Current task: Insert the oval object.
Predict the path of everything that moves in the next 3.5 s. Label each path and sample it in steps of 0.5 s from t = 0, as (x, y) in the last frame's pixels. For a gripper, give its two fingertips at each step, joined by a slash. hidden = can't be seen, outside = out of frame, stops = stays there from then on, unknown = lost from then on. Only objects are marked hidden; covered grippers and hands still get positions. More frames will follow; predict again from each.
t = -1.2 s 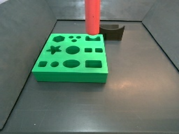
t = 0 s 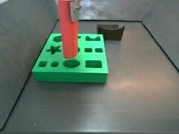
red oval peg: (69, 28) (69, 27) (69, 28) (68, 36) (68, 39) (70, 43) (70, 52) (68, 55)
gripper: (74, 19)/(64, 16) (71, 18)/(65, 14) (68, 18)/(67, 13) (65, 31)/(68, 25) (64, 35)/(68, 28) (68, 40)/(72, 33) (65, 48)/(69, 42) (64, 53)/(68, 46)

